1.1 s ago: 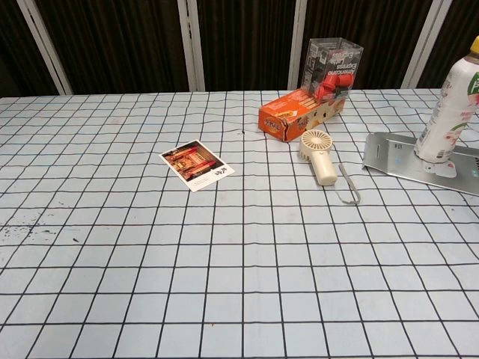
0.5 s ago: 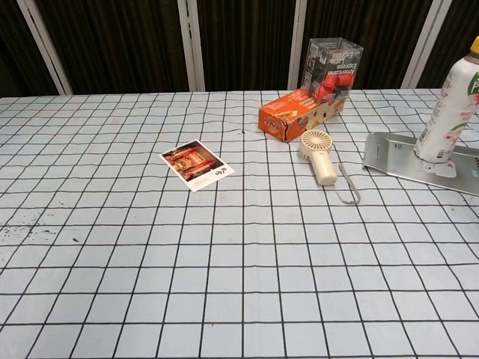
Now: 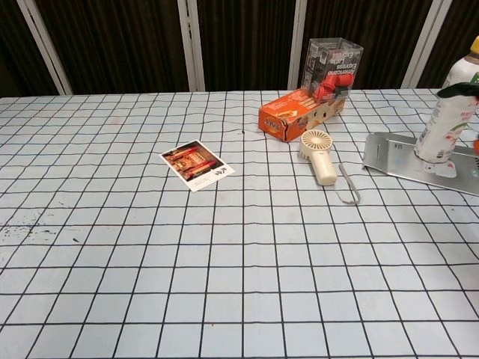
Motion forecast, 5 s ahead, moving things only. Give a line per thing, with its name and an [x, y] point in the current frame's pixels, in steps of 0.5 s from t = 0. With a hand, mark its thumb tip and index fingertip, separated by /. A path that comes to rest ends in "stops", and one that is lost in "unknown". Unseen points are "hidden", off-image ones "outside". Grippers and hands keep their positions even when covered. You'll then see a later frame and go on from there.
right robot hand: [476, 142]/[437, 94] [362, 158]/[333, 130] [345, 166]/[323, 142] [338, 169]/[315, 144] [336, 173]/[314, 148] [339, 174]/[317, 150] [337, 175]/[315, 151] [338, 174]/[317, 149] [342, 177]/[321, 150] [342, 182]/[322, 153] [359, 133]/[332, 102]

